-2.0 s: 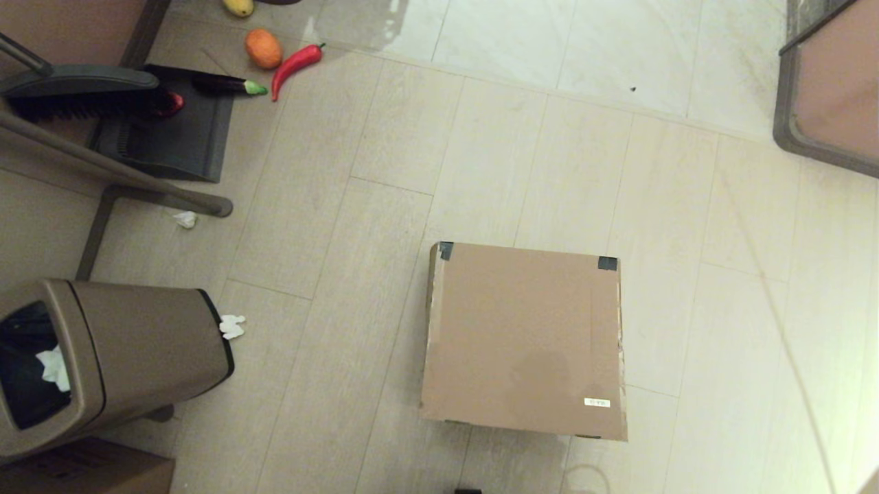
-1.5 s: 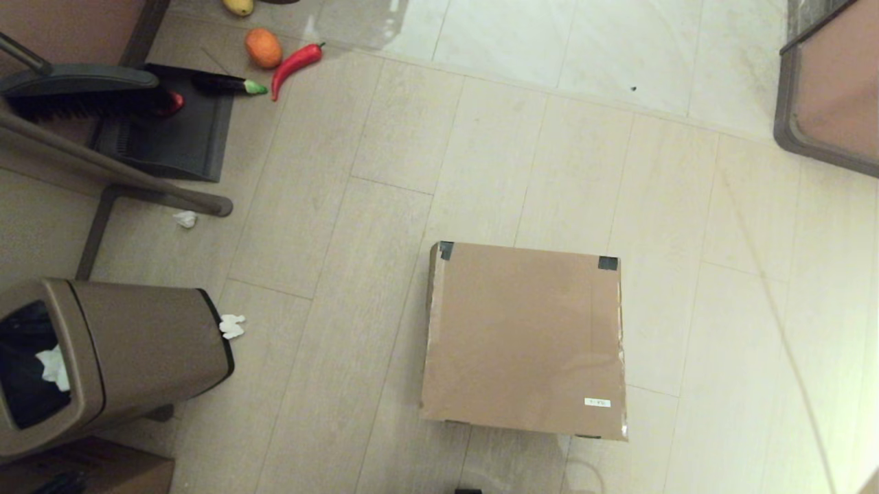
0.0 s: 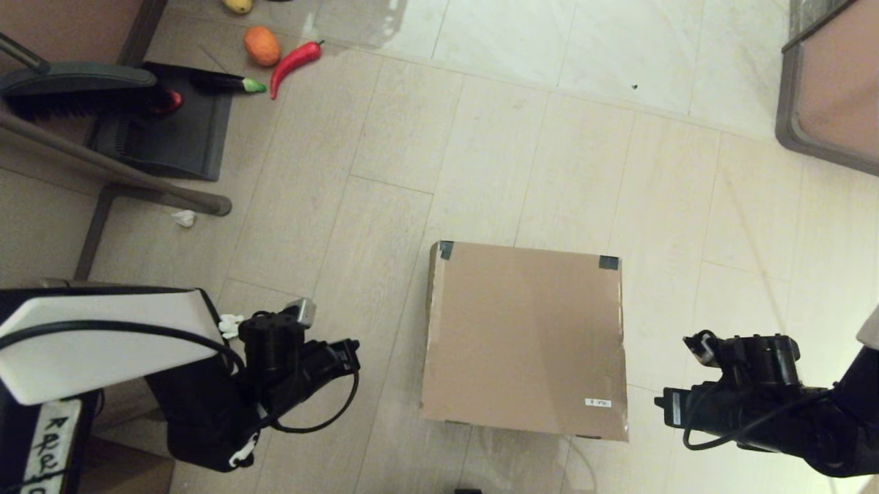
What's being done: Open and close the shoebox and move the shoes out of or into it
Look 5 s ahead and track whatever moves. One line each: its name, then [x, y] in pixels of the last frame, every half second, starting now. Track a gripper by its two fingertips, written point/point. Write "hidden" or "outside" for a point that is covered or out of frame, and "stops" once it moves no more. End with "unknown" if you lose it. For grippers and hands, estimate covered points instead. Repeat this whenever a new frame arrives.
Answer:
brown cardboard shoebox: [525, 340] [527, 340] [528, 340] [530, 340] [529, 343] [532, 349] [535, 357] [536, 361] [532, 362] [529, 362] [528, 354]
robot's left gripper: [354, 352]/[355, 352] [383, 343]/[384, 343] [403, 347]/[404, 346] [427, 354]/[428, 354] [424, 357]/[425, 357] [416, 354]/[417, 354] [414, 342]/[416, 342] [420, 331]/[421, 331] [416, 320]/[417, 319] [416, 313]/[418, 312] [418, 309]/[420, 308]
robot's right gripper: [657, 397]/[659, 397] [637, 402]/[639, 403] [628, 407]/[629, 407] [623, 405]/[625, 406] [618, 408]/[620, 409] [627, 414]/[629, 415] [638, 434]/[640, 436] [652, 458]/[653, 460] [657, 461]/[658, 463] [654, 445]/[655, 447] [652, 433]/[653, 434]

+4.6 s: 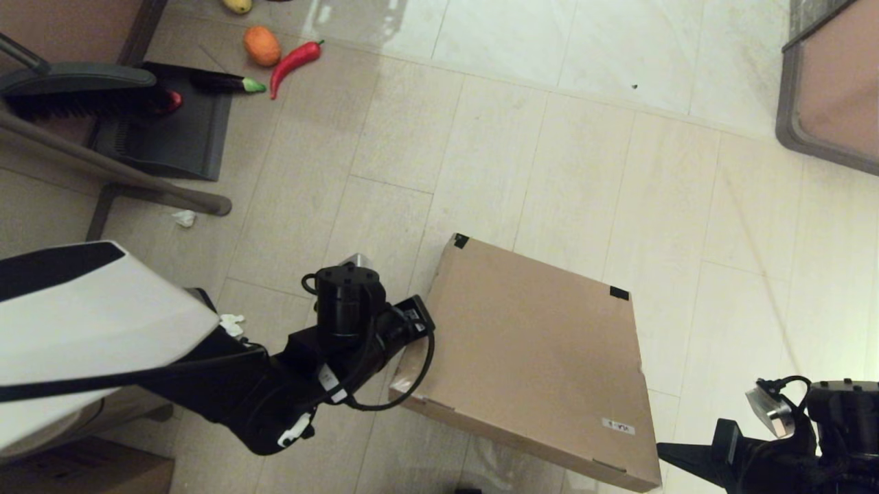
brown cardboard shoebox: [529, 362] [528, 349] [527, 322] [528, 299] [530, 283] [530, 267] [532, 290] [522, 303] [505, 302] stops
robot's left gripper: [417, 312]/[419, 312] [418, 307]/[420, 306] [419, 282]/[421, 282] [417, 264]/[419, 264] [421, 241]/[423, 240] [416, 206]/[418, 205] [407, 236]/[409, 235] [403, 232]/[405, 231] [384, 193]/[386, 192] [362, 263]/[363, 262] [385, 292]/[386, 291]
robot's right gripper: [654, 444]/[655, 446] [651, 426]/[652, 428] [650, 367]/[650, 369] [661, 336]/[662, 338] [667, 302]/[667, 304] [669, 277]/[669, 279] [681, 307]/[681, 310] [695, 307]/[695, 310] [691, 299]/[691, 302] [676, 345]/[677, 347] [640, 362]/[641, 364]

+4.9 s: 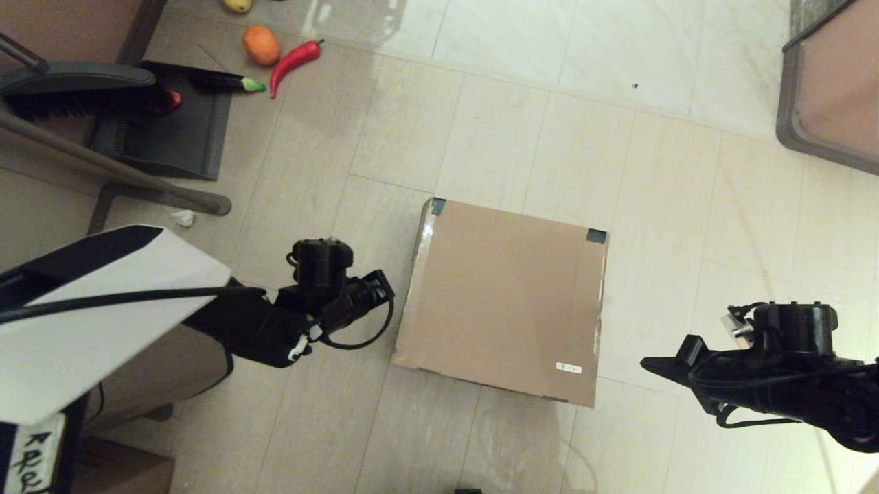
brown cardboard shoebox: [501, 302] [501, 302] [502, 302] [504, 302] [508, 297] [512, 288] [513, 291] [515, 294] [518, 293] stops
robot's left gripper: [382, 292]/[383, 291] [401, 295]/[402, 294] [403, 297]/[404, 296] [411, 298]/[412, 297] [416, 301]/[417, 301] [413, 295]/[414, 295] [411, 297]/[412, 297] [407, 295]/[408, 294] [410, 282]/[412, 281] [412, 270]/[413, 269] [404, 251]/[405, 250]
robot's right gripper: [644, 360]/[645, 361] [615, 379]/[616, 380] [598, 377]/[599, 378] [585, 376]/[585, 378] [585, 369]/[586, 370] [595, 350]/[596, 352] [603, 357]/[604, 359] [607, 352]/[607, 354] [605, 353]/[606, 355] [605, 344]/[605, 346] [606, 331]/[606, 333]

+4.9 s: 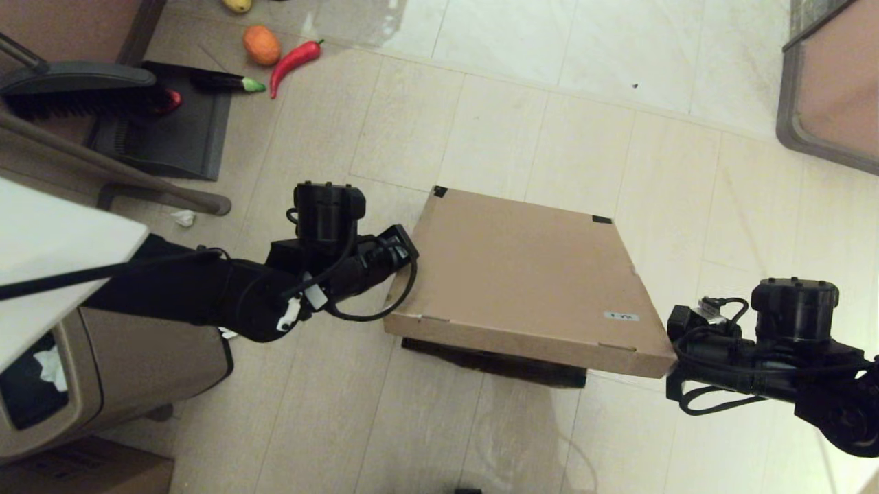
brown cardboard shoebox: [522, 288] [520, 283] [526, 267] [538, 215] [519, 208] [505, 221] stops
robot's left gripper: [405, 255]/[407, 254] [380, 219]/[382, 218] [348, 197]/[350, 196] [341, 199]/[343, 198] [340, 212]/[342, 211] [328, 253]/[329, 252] [226, 326]/[229, 326] [178, 364]/[180, 363] [177, 364]/[179, 363] [177, 368]/[180, 367] [175, 375]/[178, 374]
robot's right gripper: [606, 333]/[606, 335] [608, 316]/[608, 319] [621, 271]/[620, 273] [655, 181]/[654, 183] [634, 159]/[633, 162] [558, 258]/[559, 258] [540, 315]/[544, 314] [501, 305]/[534, 304] [484, 285]/[526, 286] [476, 268]/[522, 268] [487, 263]/[524, 264]

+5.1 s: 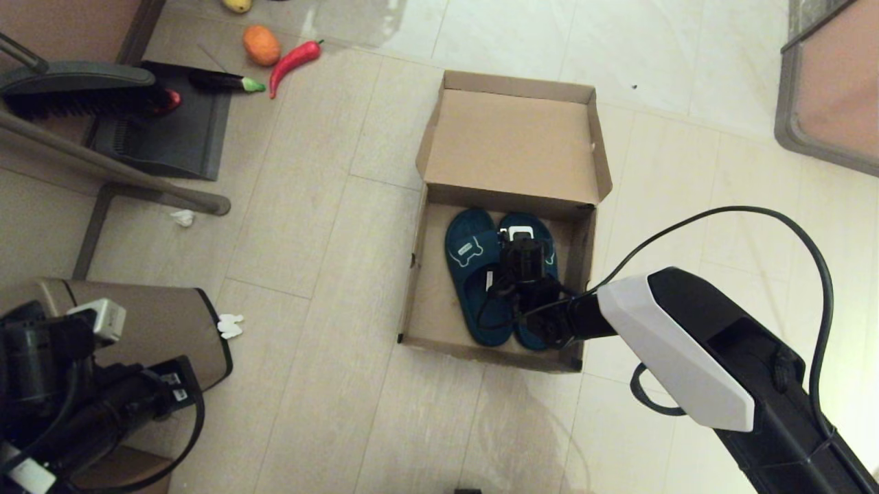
blue left-foot slipper: [478, 276] [475, 269] [472, 254] [542, 268] [612, 281] [664, 292] [646, 291] [632, 290] stops
blue right-foot slipper: [529, 280] [526, 275] [530, 261] [608, 278] [685, 295] [741, 308] [712, 306] [688, 305] stops
robot's left gripper: [175, 377]/[178, 376] [172, 378]/[175, 377] [170, 382]/[172, 381] [173, 386]/[175, 386] [173, 386]/[175, 385] [164, 369]/[166, 368] [138, 366]/[140, 364] [140, 374]/[142, 373] [154, 366]/[156, 365] [163, 361]/[165, 360] [188, 349]/[190, 348]
robot's right gripper: [490, 263]/[520, 263] [498, 253]/[504, 253] [498, 237]/[505, 237] [529, 206]/[537, 206] [677, 230]/[686, 231] [691, 275]/[699, 277] [656, 280]/[689, 287] [631, 275]/[680, 282] [567, 238]/[601, 240] [491, 263]/[493, 262] [451, 319]/[453, 319]

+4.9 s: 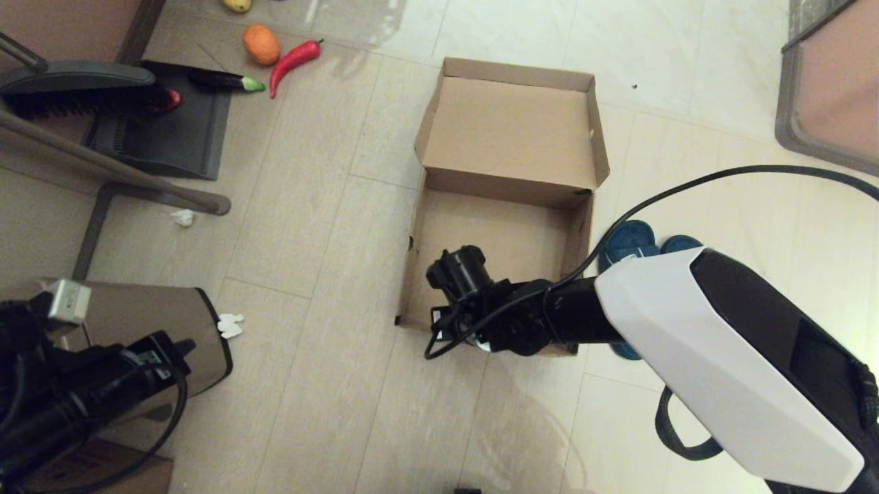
brown cardboard shoebox: [501, 206] [501, 206] [501, 206] [500, 208] [494, 221] [490, 229] [486, 236] stops
robot's left gripper: [182, 352]/[184, 351] [194, 349]/[196, 348] [191, 350]/[193, 349] [178, 356]/[180, 355] [172, 356]/[174, 355] [172, 368]/[174, 367] [160, 413]/[162, 412] [136, 464]/[139, 464] outside outside outside
robot's right gripper: [453, 313]/[455, 313] [436, 346]/[437, 346] [430, 336]/[432, 336] [441, 322]/[443, 322] [427, 346]/[428, 346] [421, 344]/[423, 344] [531, 272]/[533, 272] [788, 351]/[791, 351] outside outside outside

